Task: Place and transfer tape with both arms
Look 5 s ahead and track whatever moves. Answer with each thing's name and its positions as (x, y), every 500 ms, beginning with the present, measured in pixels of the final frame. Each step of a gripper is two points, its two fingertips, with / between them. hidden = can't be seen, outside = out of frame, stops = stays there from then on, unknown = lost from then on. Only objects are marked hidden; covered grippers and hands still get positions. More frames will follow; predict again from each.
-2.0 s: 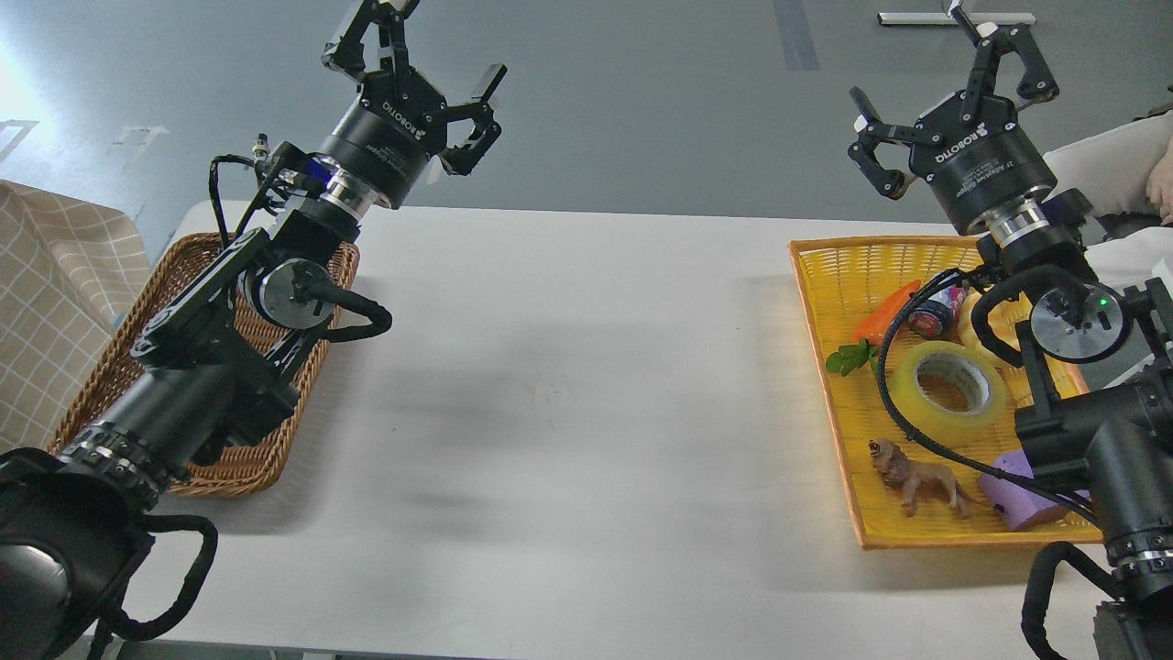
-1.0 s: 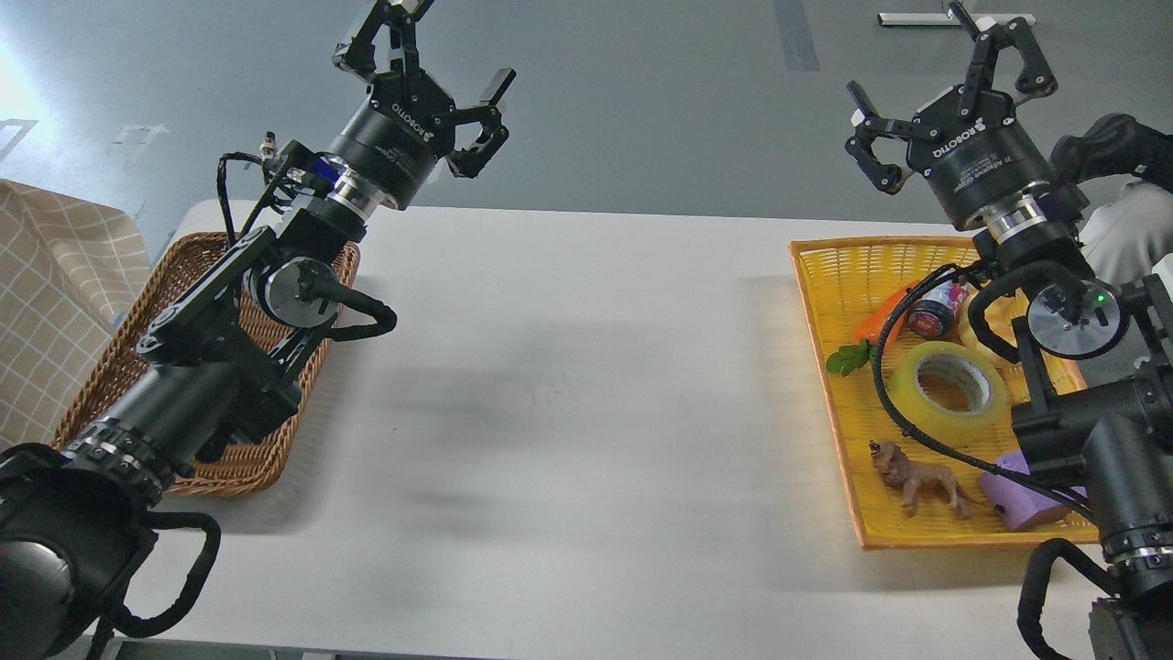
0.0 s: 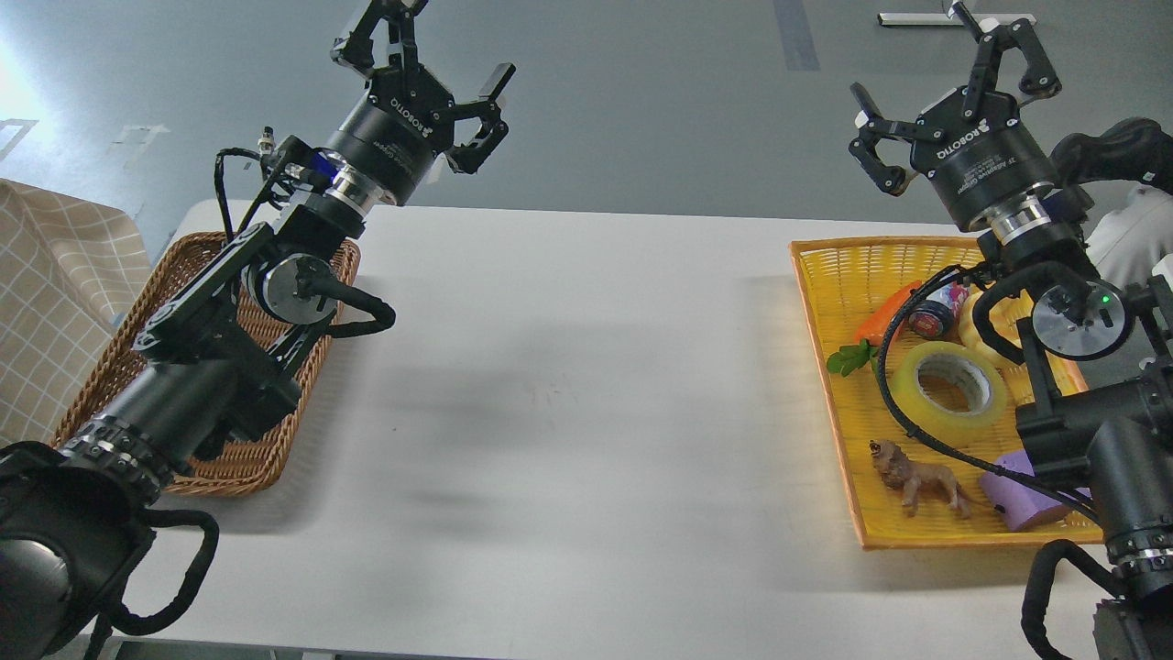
robot's right gripper: (960, 4)/(864, 78) (960, 3)/(863, 77) (937, 21)/(854, 101) (841, 105)/(822, 190) (789, 210)/(832, 254) (862, 256)/(922, 279) (946, 311)/(1020, 315) (987, 357)/(1064, 357) (976, 367)/(1044, 368) (967, 383)/(1028, 386) (969, 391)/(1009, 393)

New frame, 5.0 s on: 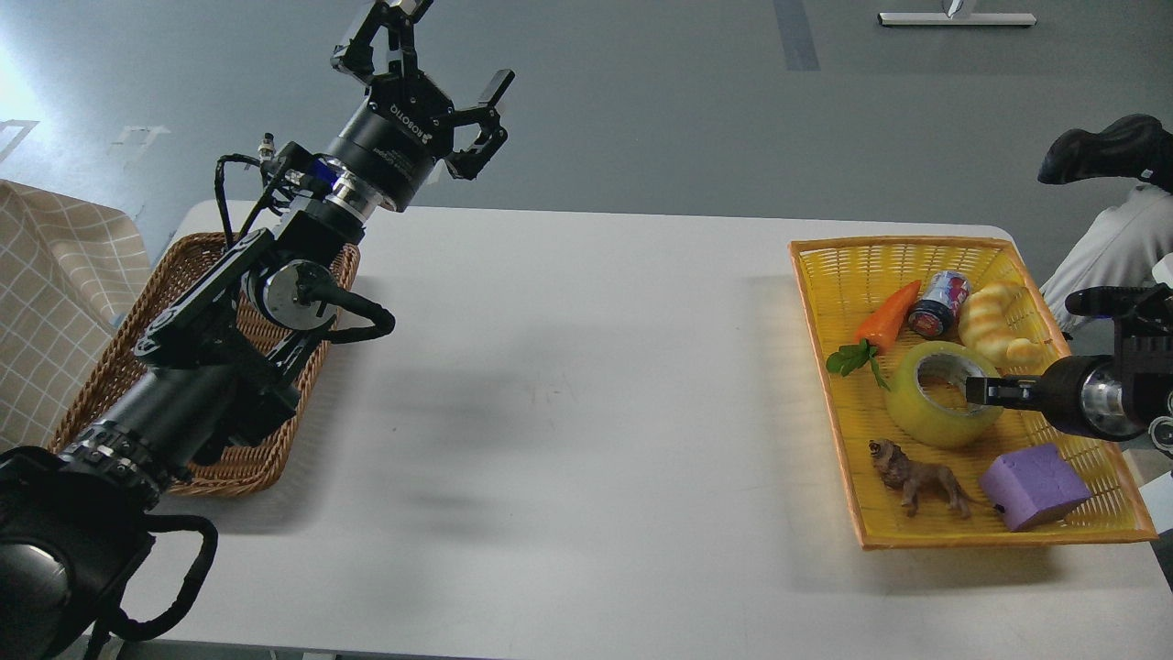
yellow tape roll: (948, 392) (949, 392) (945, 320) (957, 196) (851, 151) (739, 165) (666, 204) (607, 263) (588, 309) (601, 332) (606, 344)
robot's right gripper: (969, 391)/(1008, 393) (980, 391)/(984, 391) (981, 324)/(984, 324) (996, 193)/(1001, 193) (890, 141)/(894, 141) (772, 153)/(777, 152) (693, 192)/(697, 191) (627, 249)/(631, 247) (609, 298)/(614, 296) (626, 322)/(631, 320) (630, 332)/(636, 330)

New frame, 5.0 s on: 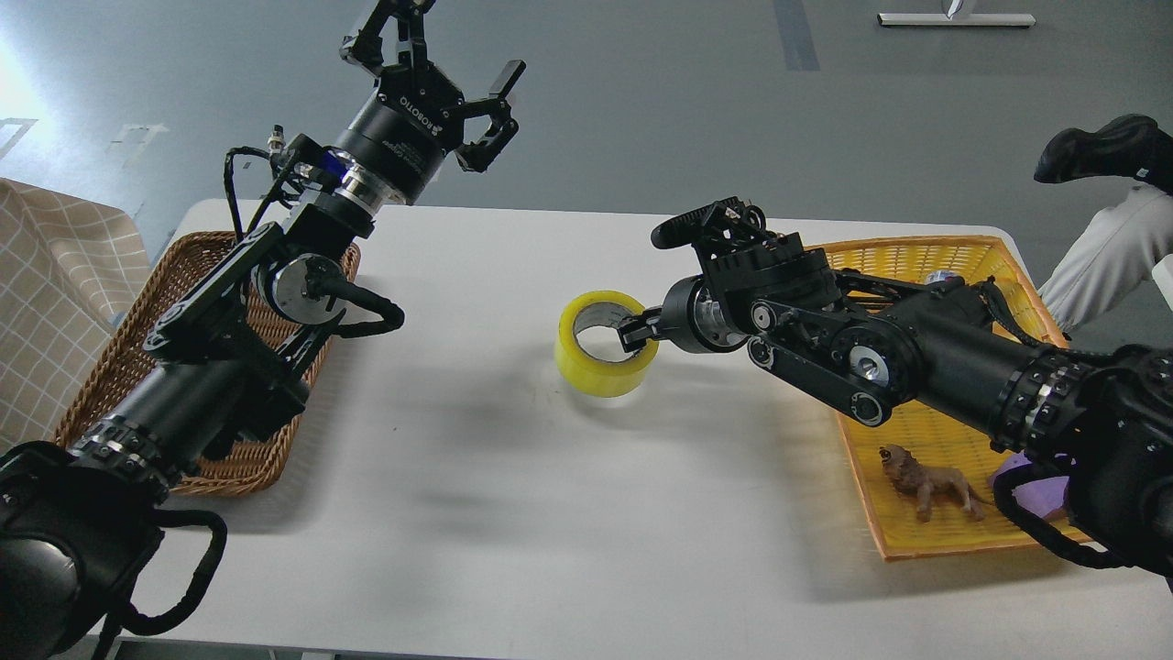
yellow tape roll: (607, 343) (599, 359) (602, 373) (604, 382) (592, 388) stops
robot's right gripper: (631, 330)/(637, 328) (622, 344)/(628, 341) (623, 363)/(636, 358) (619, 368)/(643, 359) (592, 372)/(653, 350) (566, 355)/(628, 325) (636, 257)/(702, 237) (756, 107)/(804, 141) outside outside outside/(943, 1)

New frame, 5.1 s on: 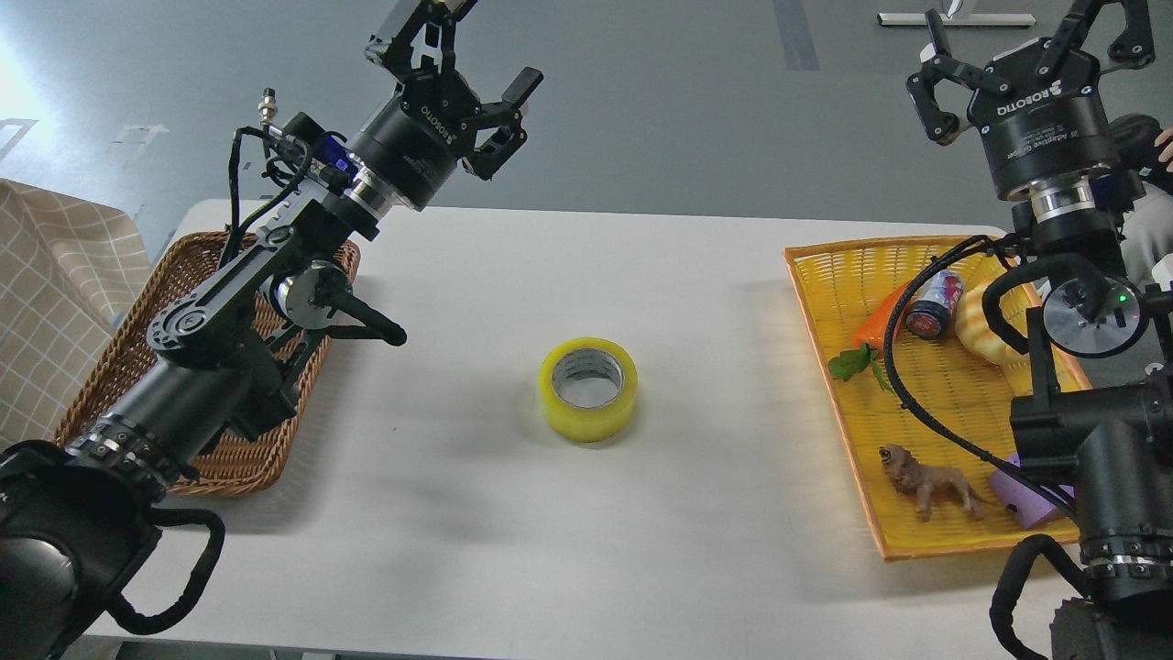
robot's left gripper: outside/(528, 65) outside/(579, 70) (601, 106)/(569, 153) (632, 204)/(578, 200) (634, 284)/(582, 247) (602, 296)/(550, 252) (603, 316)/(553, 272) (605, 319)/(555, 276) (620, 326)/(570, 281) (626, 328)/(577, 283) (612, 339)/(564, 292)
robot's right gripper: outside/(943, 4) outside/(947, 28) (1072, 10)/(950, 62) (1062, 34)/(944, 85) (1059, 55)/(943, 103) (1045, 73)/(934, 120) (1045, 87)/(935, 133) stops

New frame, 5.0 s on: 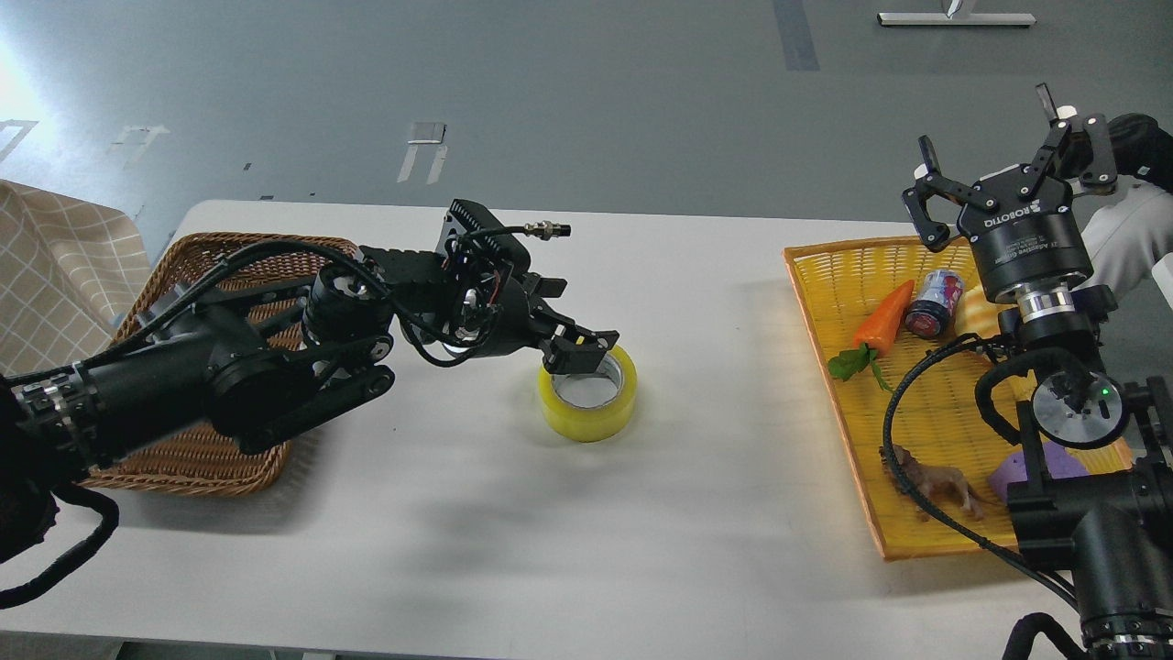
yellow tape roll: (588, 389) (588, 389) (588, 389) (588, 389) (587, 388) (576, 386) (587, 326) (574, 276) (514, 251) (326, 230) (238, 287)
robot's left gripper: (613, 339)/(565, 292) (594, 350)/(546, 307) (594, 357)/(547, 317) (584, 360)/(540, 323) (580, 364)/(545, 335) (557, 357)/(557, 357) (564, 311)/(564, 311) (556, 247)/(556, 247) (484, 215)/(484, 215) (291, 202)/(291, 202) (186, 265)/(186, 265)

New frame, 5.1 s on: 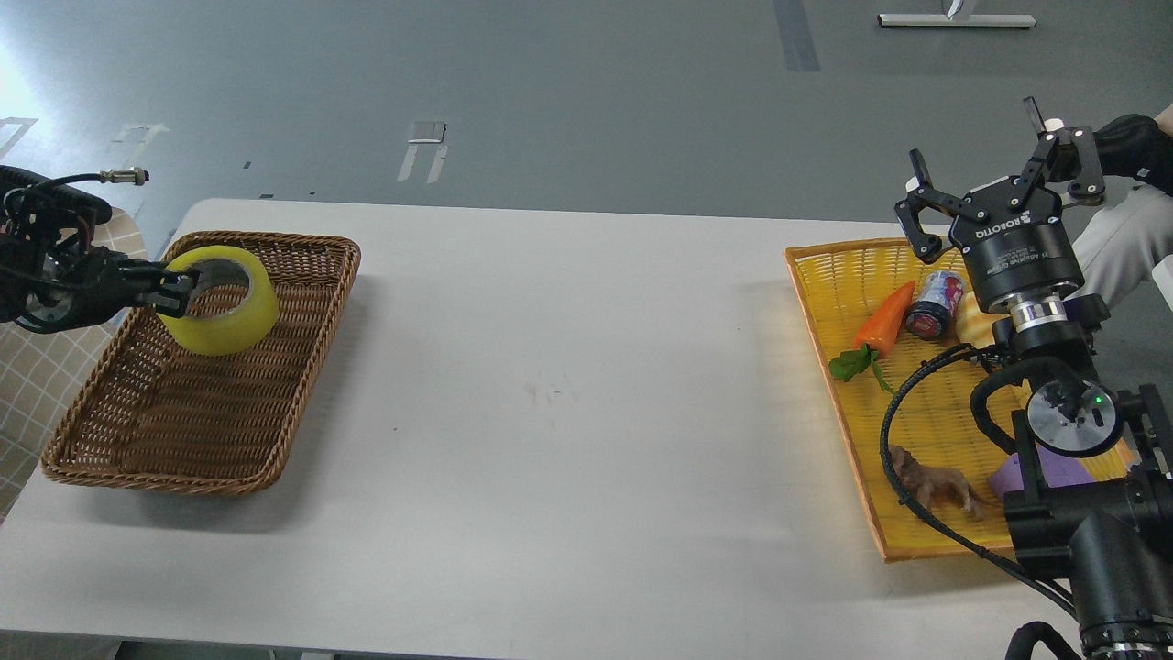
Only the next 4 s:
yellow tape roll: (218, 301) (220, 336) (225, 343) (226, 346) stops
robot's left gripper: (185, 280)/(185, 280) (181, 321)/(181, 321) (191, 322)/(191, 322) (195, 323)/(190, 322) (217, 327)/(165, 318) (226, 202)/(171, 204) outside outside outside/(518, 30)
robot's right gripper: (1031, 101)/(925, 147) (1032, 101)/(925, 147) (1032, 104)/(925, 149) (1031, 104)/(925, 150) (1031, 105)/(925, 150) (1032, 102)/(926, 148) (1036, 63)/(925, 113) outside/(922, 49) (1008, 11)/(899, 71)

